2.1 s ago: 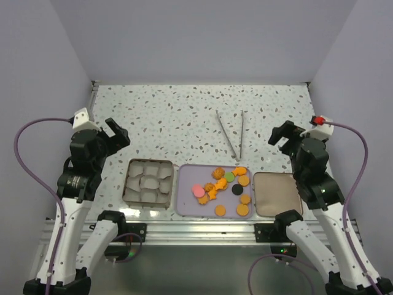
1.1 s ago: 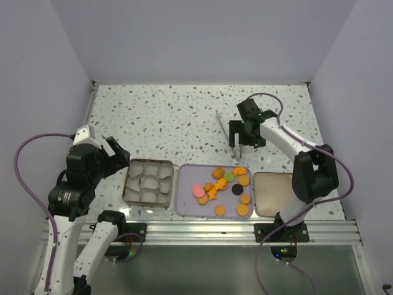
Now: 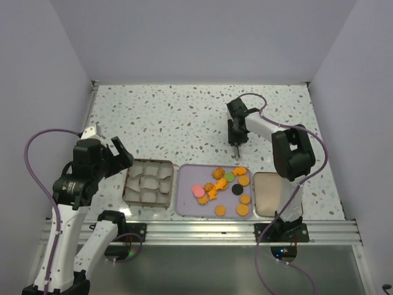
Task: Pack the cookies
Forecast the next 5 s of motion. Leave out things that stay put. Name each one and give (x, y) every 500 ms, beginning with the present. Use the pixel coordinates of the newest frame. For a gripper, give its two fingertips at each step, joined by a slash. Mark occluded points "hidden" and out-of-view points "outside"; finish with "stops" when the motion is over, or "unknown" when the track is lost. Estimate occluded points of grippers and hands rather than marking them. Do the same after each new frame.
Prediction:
metal tongs: (235, 134) (236, 125) (235, 144) (236, 167) (244, 180) (242, 184) (238, 186) (234, 187) (231, 183) (221, 171) (202, 164)
orange fish cookie: (220, 184) (220, 184) (220, 184) (220, 184) (220, 184) (220, 184) (218, 184) (217, 182) (213, 176) (201, 166) (183, 161)
robot's left gripper: (111, 165)/(132, 156) (116, 158)/(135, 150) (120, 155)/(140, 148) (120, 156)/(139, 148) (120, 158)/(139, 151) (120, 160)/(139, 153) (118, 164)/(137, 156) stops
robot's right gripper: (232, 144)/(238, 144) (235, 130)/(240, 130) (236, 147)/(240, 147) (240, 173)/(247, 172) (246, 185)/(254, 184) (246, 190)/(255, 188) (240, 191)/(249, 190) (236, 194)/(245, 193) (234, 192)/(241, 191) (228, 178)/(234, 177) (199, 173)/(205, 172)

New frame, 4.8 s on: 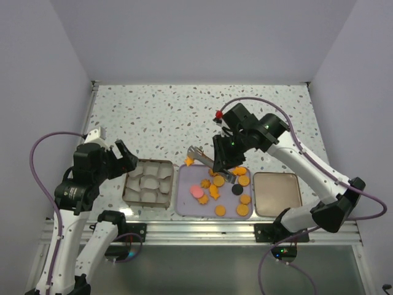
metal tongs: (211, 164) (188, 165) (177, 165) (184, 164) (204, 170) (219, 176) (223, 176) (223, 175) (221, 176) (219, 177) (210, 170)
orange fish cookie: (190, 159) (170, 163) (164, 168) stops
orange swirl cookie: (214, 171) (214, 171) (214, 171) (214, 171) hidden (214, 171) (214, 171) (214, 171) (213, 169) (211, 167) (198, 164)
robot's right gripper: (215, 171)/(221, 170) (184, 174)/(190, 172) (180, 171)/(189, 168) (183, 170)/(193, 167) (207, 173)/(218, 169) (223, 182)/(233, 179) (223, 180)/(234, 177) (221, 180)/(232, 177) (220, 182)/(229, 180) (217, 182)/(225, 180) (211, 174)/(217, 172)

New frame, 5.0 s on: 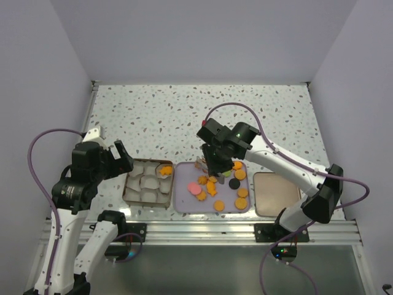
metal tongs: (211, 170) (195, 159) (182, 163) (169, 167) (160, 168) (167, 163) (181, 166) (205, 180) (208, 185) (205, 189) (204, 191)
orange swirl cookie: (199, 164) (179, 153) (166, 159) (154, 165) (148, 168) stops
robot's right gripper: (211, 174)/(217, 172) (198, 164)/(205, 163) (168, 169)/(174, 167) (164, 172)/(170, 170) (162, 172)/(170, 169) (162, 168)/(171, 165) (187, 165)/(197, 161) (211, 185)/(220, 181) (209, 189)/(219, 184) (206, 193)/(216, 189) (205, 196)/(214, 191)

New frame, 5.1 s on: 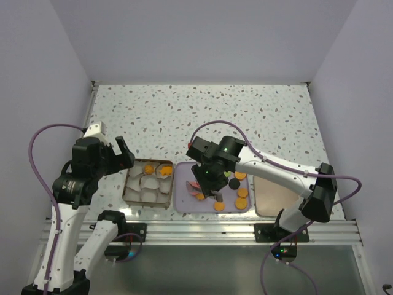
metal tongs: (204, 191) (203, 184) (173, 167) (144, 165) (145, 156) (145, 156) (157, 153) (175, 145) (202, 165) (206, 182) (205, 190)
pink round cookie: (194, 190) (191, 187) (160, 172) (132, 172) (132, 163) (126, 160) stops
robot's left gripper: (110, 162)/(133, 156) (111, 161)/(134, 155) (108, 156)/(132, 150) (95, 146)/(120, 139) (92, 153)/(118, 146) (92, 153)/(118, 145) (96, 151)/(121, 144) (99, 152)/(124, 145) (105, 149)/(129, 142) (105, 150)/(129, 143) (103, 154)/(127, 147)
robot's right gripper: (206, 196)/(214, 192) (205, 189)/(212, 185) (179, 172)/(186, 169) (148, 169)/(155, 166) (147, 159)/(155, 157) (147, 160)/(156, 158) (151, 162)/(159, 160) (178, 148)/(187, 145) (210, 175)/(220, 171) (208, 186)/(218, 182) (208, 195)/(217, 189)

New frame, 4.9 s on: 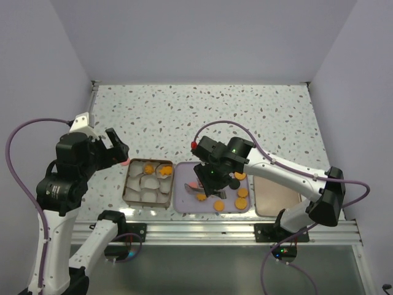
metal tongs: (205, 189) (204, 192) (206, 193) (205, 191) (174, 165) (157, 168) (147, 174) (148, 169) (161, 166) (209, 178) (220, 189)
pink round cookie: (192, 187) (192, 187) (193, 186) (193, 184) (159, 151) (145, 158) (137, 166) stops
robot's left gripper: (103, 153)/(127, 147) (101, 157)/(126, 150) (100, 160)/(124, 152) (99, 160)/(123, 153) (98, 157)/(123, 150) (96, 156)/(121, 149) (95, 158)/(121, 151) (94, 158)/(120, 151) (96, 157)/(121, 150) (101, 158)/(125, 151) (103, 157)/(127, 151)
robot's right gripper: (208, 194)/(217, 189) (207, 197)/(216, 192) (207, 199)/(216, 194) (207, 198)/(214, 193) (175, 167)/(183, 163) (157, 177)/(164, 173) (150, 179)/(156, 175) (149, 173)/(158, 169) (161, 167)/(171, 162) (214, 186)/(223, 181) (220, 194)/(229, 189)

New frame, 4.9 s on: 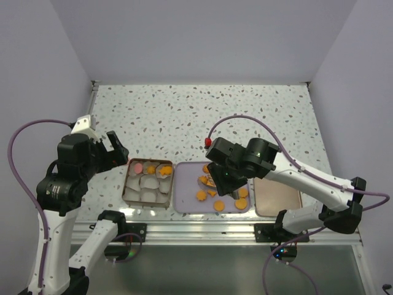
metal tongs: (220, 187) (219, 199) (217, 199) (214, 200) (192, 194) (169, 188) (148, 183) (145, 178) (145, 175) (170, 163) (221, 180)
orange flower cookie: (201, 195) (201, 195) (201, 195) (201, 194) (180, 189) (158, 184) (137, 180) (135, 183) stops
robot's left gripper: (103, 157)/(127, 150) (103, 158)/(127, 152) (102, 159)/(126, 152) (102, 161)/(126, 154) (99, 159)/(124, 152) (87, 160)/(113, 152) (82, 165)/(108, 156) (82, 165)/(108, 156) (83, 165)/(110, 156) (86, 160)/(113, 152) (93, 158)/(119, 151)
robot's right gripper: (220, 193)/(229, 188) (218, 204)/(227, 199) (217, 207)/(225, 201) (214, 207)/(223, 200) (200, 194)/(207, 189) (158, 183)/(165, 179) (149, 189)/(155, 185) (146, 184)/(154, 180) (146, 181)/(155, 177) (170, 167)/(180, 162) (225, 186)/(237, 181)

